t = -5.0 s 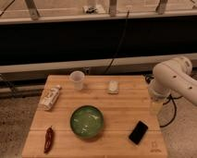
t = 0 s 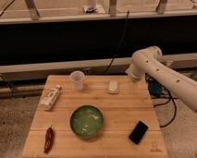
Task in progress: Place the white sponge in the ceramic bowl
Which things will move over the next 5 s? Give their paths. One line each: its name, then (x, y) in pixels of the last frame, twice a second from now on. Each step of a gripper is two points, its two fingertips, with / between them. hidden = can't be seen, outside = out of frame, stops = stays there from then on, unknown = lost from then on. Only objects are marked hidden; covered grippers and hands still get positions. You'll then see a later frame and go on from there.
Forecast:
robot's right gripper: (129, 93)/(126, 74) (126, 94)/(123, 76) (124, 95)/(121, 77) (121, 96)/(117, 80) (119, 98)/(115, 81) (118, 98)/(113, 83) (117, 98)/(112, 84) (117, 99)/(112, 84) (116, 99)/(111, 85) (116, 100)/(111, 85) (115, 99)/(111, 88)

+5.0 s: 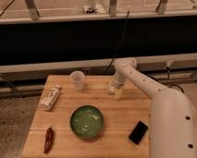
white sponge: (113, 87) (110, 90) (108, 93) (105, 96) (103, 98) (100, 101) (97, 104) (95, 107) (92, 110) (90, 112) (87, 115)
green ceramic bowl: (87, 122) (86, 124) (85, 125) (83, 127) (82, 128) (81, 130) (80, 131) (79, 133) (78, 134) (77, 136) (76, 137)
robot's right gripper: (115, 99)/(111, 88) (114, 98)/(111, 89) (112, 94)/(111, 93) (111, 94)/(111, 94) (110, 94)/(109, 93) (107, 95)/(107, 94) (104, 98)/(104, 97) (100, 103)/(100, 102) (96, 109)/(95, 108) (92, 113)/(91, 112) (88, 117)/(87, 116)

